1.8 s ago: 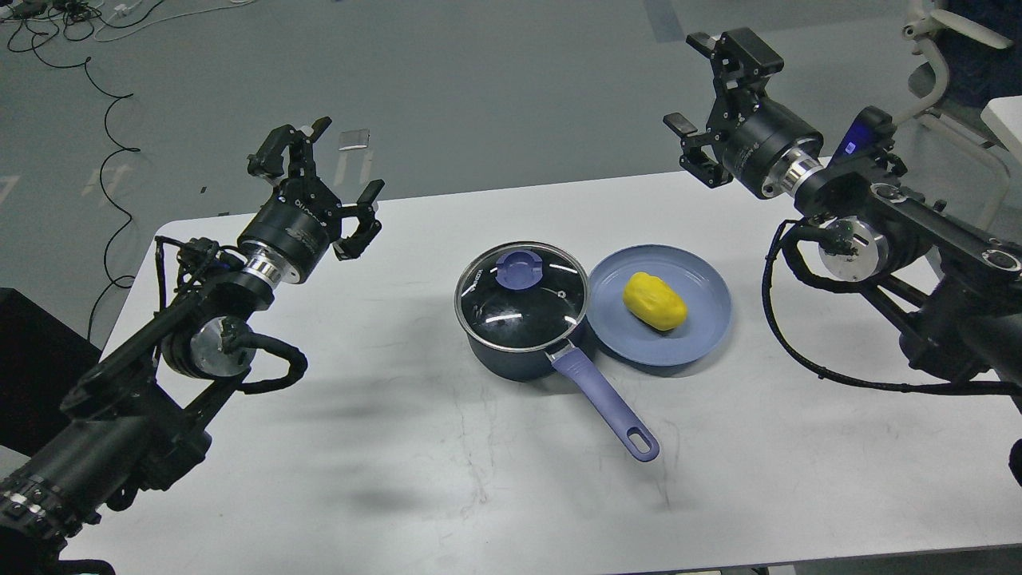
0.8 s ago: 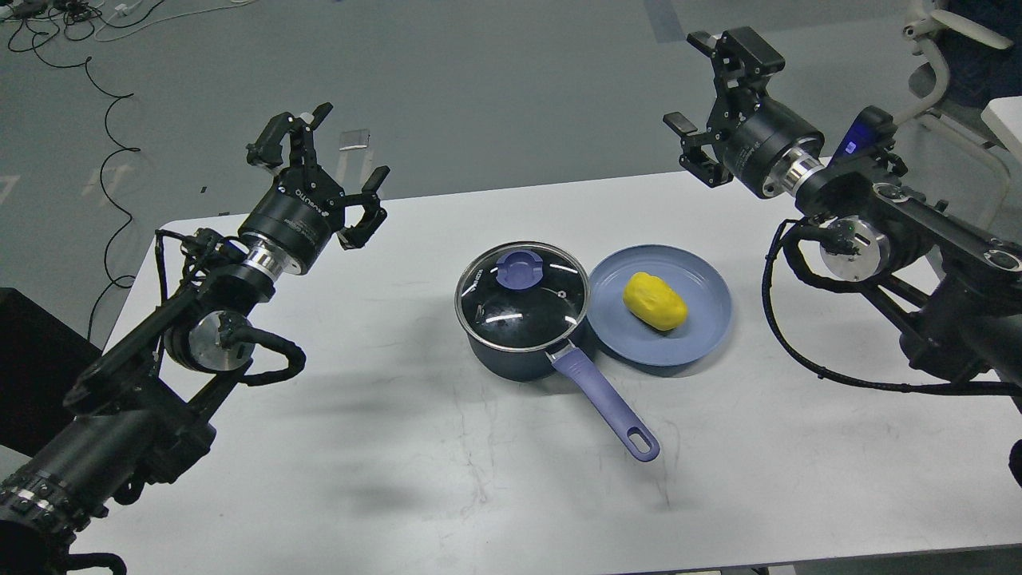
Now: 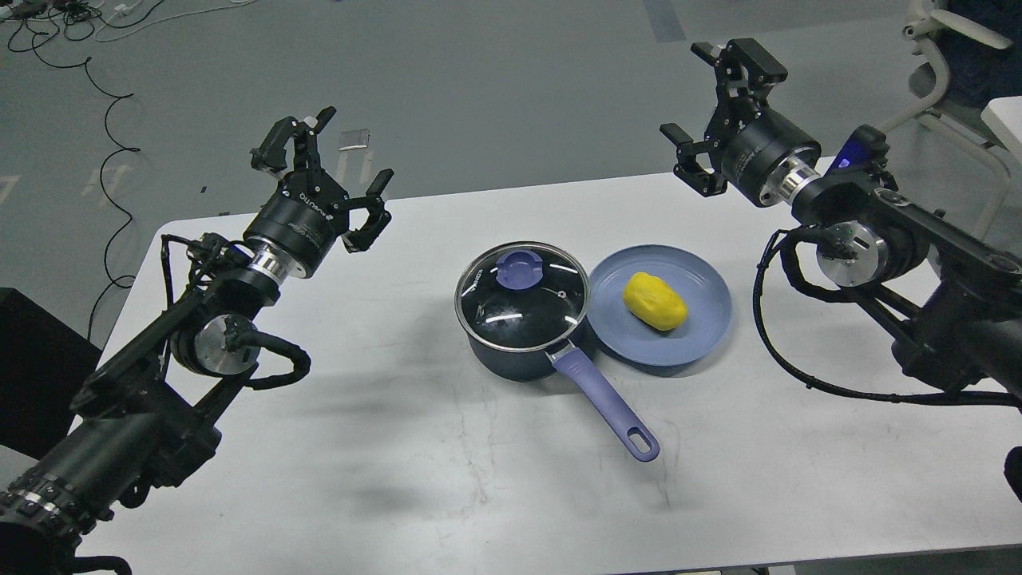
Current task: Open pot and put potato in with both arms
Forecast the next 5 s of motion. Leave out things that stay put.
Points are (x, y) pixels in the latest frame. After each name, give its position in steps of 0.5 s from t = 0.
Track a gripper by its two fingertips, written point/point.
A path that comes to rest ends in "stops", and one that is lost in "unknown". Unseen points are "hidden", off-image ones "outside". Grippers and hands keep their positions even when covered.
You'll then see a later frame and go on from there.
robot's left gripper: (330, 109)/(386, 164) (319, 106)/(375, 162) (326, 109)/(377, 166) (402, 85)/(388, 123) (560, 246)/(517, 200) (565, 278)/(529, 222) (554, 276)/(515, 228) (551, 294)/(516, 244) (548, 292)/(511, 243) (551, 291)/(516, 245) (542, 287)/(506, 242)
robot's right gripper: (692, 45)/(661, 121) (709, 47)/(676, 122) (720, 44)/(683, 119) (766, 49)/(726, 122) (799, 46)/(756, 119) (807, 53)/(765, 125) (806, 54)/(764, 125) (813, 56)/(772, 128) (813, 60)/(772, 132) (813, 69)/(774, 139) (814, 77)/(776, 146)

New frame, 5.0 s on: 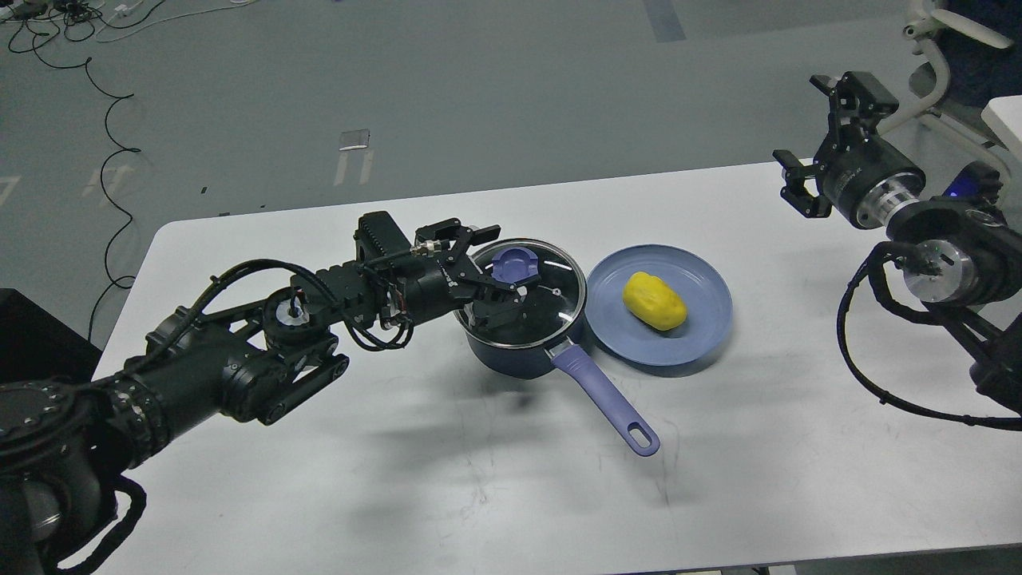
glass lid with blue knob: (521, 292) (521, 292) (521, 292) (521, 292) (521, 291) (519, 290) (517, 270) (447, 219) (355, 285) (317, 337) (323, 348)
robot's left gripper: (542, 287)/(507, 242) (540, 288)/(506, 246) (541, 305)/(510, 262) (543, 290)/(512, 252) (542, 290)/(515, 257) (539, 288)/(514, 258) (547, 284)/(523, 253) (460, 209)/(431, 181) (343, 285)/(313, 262) (336, 333)/(306, 314) (347, 337)/(313, 317)
robot's right gripper: (814, 76)/(775, 146) (812, 88)/(778, 157) (810, 95)/(777, 163) (815, 95)/(782, 163) stops

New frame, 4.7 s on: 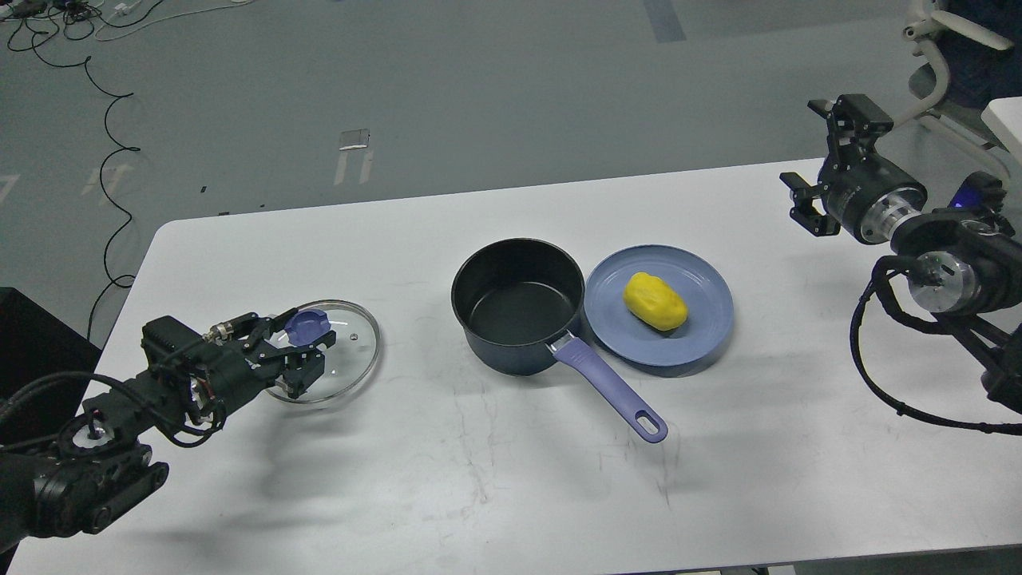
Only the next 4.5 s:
yellow potato: (655, 300) (655, 300) (655, 300) (655, 300) (655, 300) (652, 287) (644, 253) (567, 229) (507, 266) (511, 322)
robot's left gripper: (340, 340)/(309, 321) (344, 340)/(299, 316) (309, 233)/(256, 223) outside/(267, 51) outside/(287, 27) outside/(289, 52) outside/(289, 61) outside/(291, 62) outside/(282, 59) outside/(285, 56)
robot's right gripper: (811, 102)/(781, 169) (814, 102)/(785, 170) (780, 96)/(763, 163) (646, 217)/(693, 211) (633, 283)/(676, 264) (623, 307)/(651, 293) (627, 299)/(641, 292) (547, 242)/(559, 232) (486, 291)/(527, 260) (463, 234)/(510, 215)

